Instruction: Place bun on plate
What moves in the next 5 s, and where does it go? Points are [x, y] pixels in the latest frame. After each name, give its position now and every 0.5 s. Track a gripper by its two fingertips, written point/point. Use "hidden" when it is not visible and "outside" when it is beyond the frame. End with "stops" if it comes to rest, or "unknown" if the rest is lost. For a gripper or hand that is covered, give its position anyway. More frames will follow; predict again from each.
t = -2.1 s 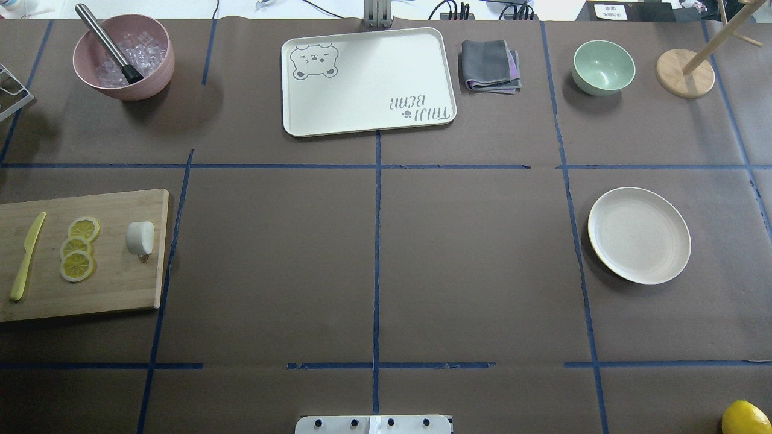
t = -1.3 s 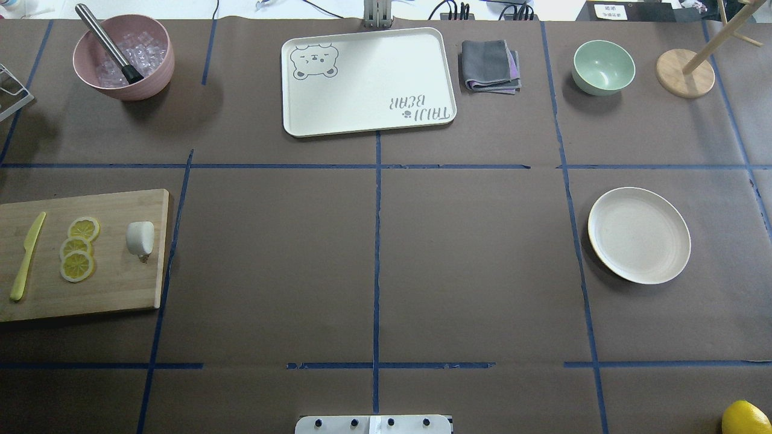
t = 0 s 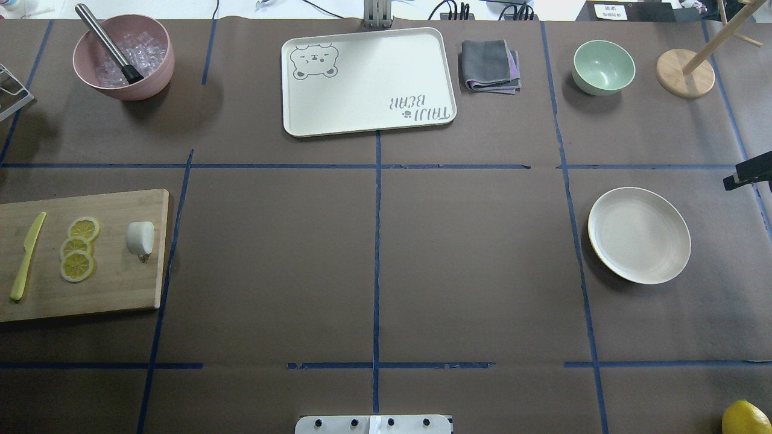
round white plate: [639, 235] [639, 235] [639, 235] [639, 235] [639, 235] [639, 235] [634, 226] [626, 212] [576, 201] [465, 193] [388, 203]
robot's right gripper: [728, 185]/[770, 187] [690, 212]/[732, 216] [678, 226]/[721, 229] [674, 235]/[714, 238] [663, 234]/[701, 235] [666, 237]/[699, 238] [676, 238]/[682, 238] [678, 226]/[681, 226] [634, 188]/[636, 188] [513, 192]/[515, 192] [431, 210]/[433, 210]

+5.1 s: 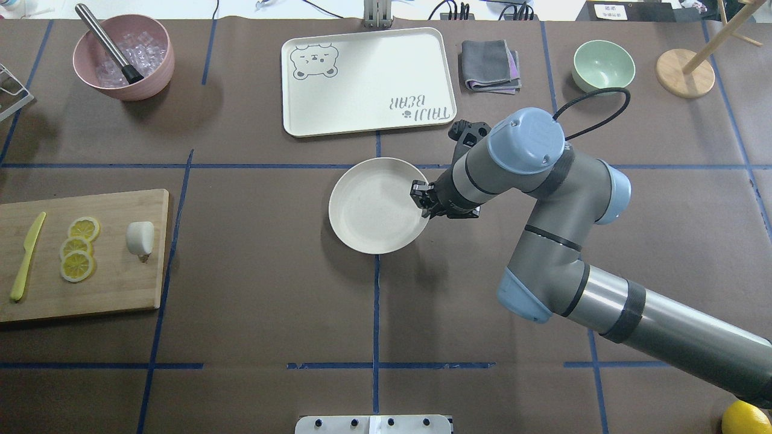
round white plate: [380, 205] [374, 217] stops
small white bun: [140, 239] [140, 239] [140, 239] [140, 239] [140, 239] [140, 239] [140, 239] [140, 239] [140, 239] [146, 235] [158, 226]
robot's left gripper: outside outside outside outside/[36, 163] [81, 207]/[133, 207] [108, 223]/[157, 221] [113, 232]/[161, 231] [117, 239]/[163, 238] [126, 241]/[159, 240] [134, 239]/[155, 239] [149, 229]/[167, 229]
robot's right gripper: [427, 212]/[429, 213] [417, 223]/[419, 224] [411, 217]/[431, 224] [422, 176]/[466, 192] [484, 134]/[534, 141] [542, 104]/[596, 109] [564, 96]/[618, 104] [571, 90]/[625, 99] [571, 90]/[626, 99] [572, 90]/[626, 99] [579, 86]/[634, 95]

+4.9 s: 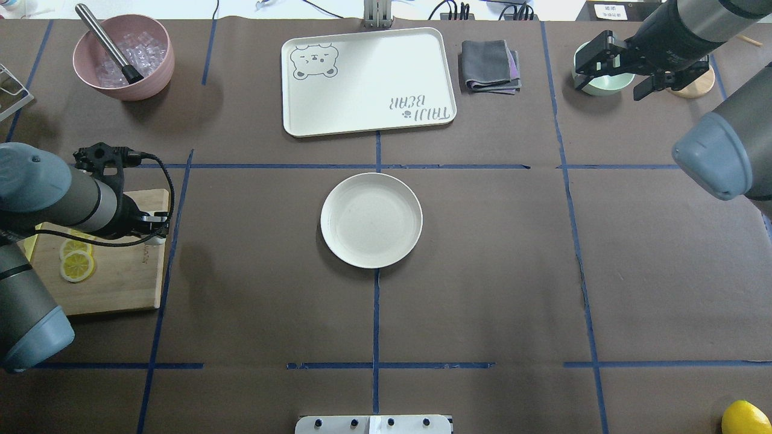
small white bun: [153, 229] [212, 214] [283, 202] [354, 219] [374, 221] stops
robot's left gripper: [145, 232]/[163, 231] [191, 206]/[210, 205] [274, 204]/[293, 202] [349, 225]/[367, 223] [366, 227]/[383, 225] [367, 224]/[385, 222] [358, 224]/[394, 219] [322, 199]/[369, 196] [191, 154]/[245, 160] [33, 109]/[93, 123] outside
robot's right gripper: [577, 86]/[631, 95] [624, 83]/[679, 88] [733, 94]/outside outside outside outside outside outside outside outside outside

